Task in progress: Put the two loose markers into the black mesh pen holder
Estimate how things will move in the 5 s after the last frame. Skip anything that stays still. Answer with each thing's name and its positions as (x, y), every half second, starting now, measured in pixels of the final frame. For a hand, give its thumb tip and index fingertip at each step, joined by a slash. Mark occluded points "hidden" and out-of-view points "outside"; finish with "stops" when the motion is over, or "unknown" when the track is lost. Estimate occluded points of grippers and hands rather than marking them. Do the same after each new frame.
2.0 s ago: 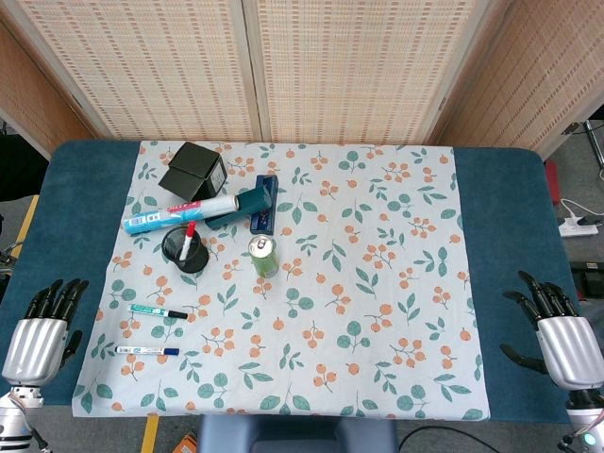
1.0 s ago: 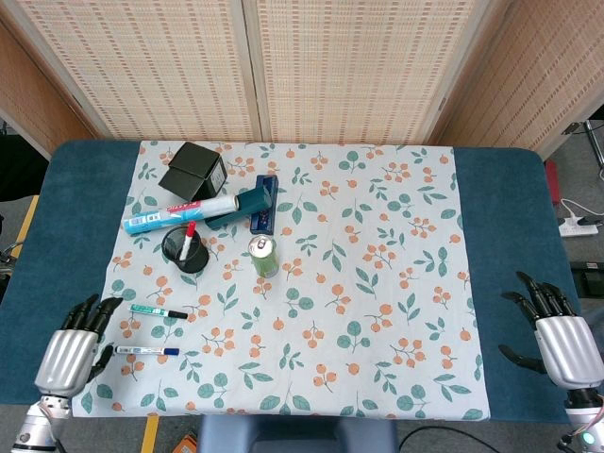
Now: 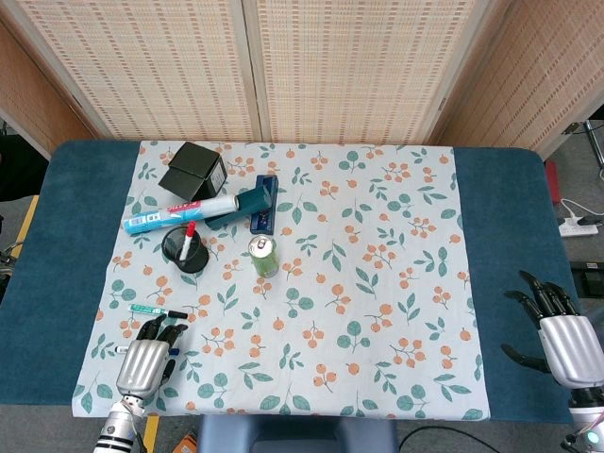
white marker with blue cap: (147, 351) (147, 351) (147, 351) (146, 355) (135, 349) (118, 316) (154, 270) (176, 242) (189, 241) stops
left robot hand: (174, 360)/(186, 327) (167, 357)/(178, 330) (162, 358)/(172, 333) (161, 357)/(167, 343) (151, 352)/(156, 337) (132, 316)/(137, 301) (163, 270)/(166, 255) (173, 249)/(183, 224) (178, 248)/(190, 217) (168, 255)/(176, 226) (155, 335)/(164, 309)
right robot hand: (502, 344)/(505, 293) (503, 345)/(506, 293) (503, 344)/(506, 293) (504, 344)/(508, 293) (503, 344)/(507, 296) (508, 342)/(513, 295) (512, 340)/(519, 291) (515, 339)/(521, 289) (515, 339)/(525, 283) (512, 340)/(521, 282) (508, 342)/(516, 284)

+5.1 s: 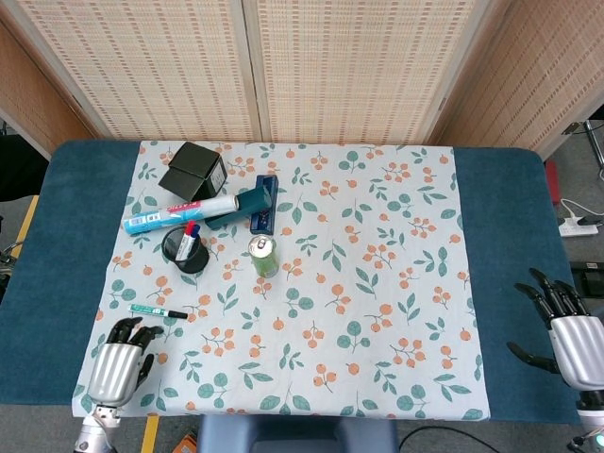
green marker with black cap: (159, 311) (159, 311) (159, 311) (157, 312) (149, 306) (149, 278) (171, 247) (184, 242) (191, 246) stops
left robot hand: (152, 355)/(162, 329) (168, 340)/(182, 318) (179, 329)/(189, 306) (177, 324)/(184, 307) (170, 317)/(175, 306) (169, 289)/(174, 279) (191, 253)/(195, 243) (198, 244)/(205, 228) (195, 247)/(204, 220) (144, 279)/(160, 241) (83, 341)/(92, 292)
right robot hand: (508, 343)/(515, 284) (507, 342)/(514, 284) (506, 341)/(512, 284) (505, 341)/(510, 287) (505, 341)/(510, 289) (509, 341)/(514, 288) (512, 340)/(518, 287) (511, 339)/(518, 286) (510, 339)/(516, 287) (502, 344)/(506, 291) (496, 345)/(498, 293)

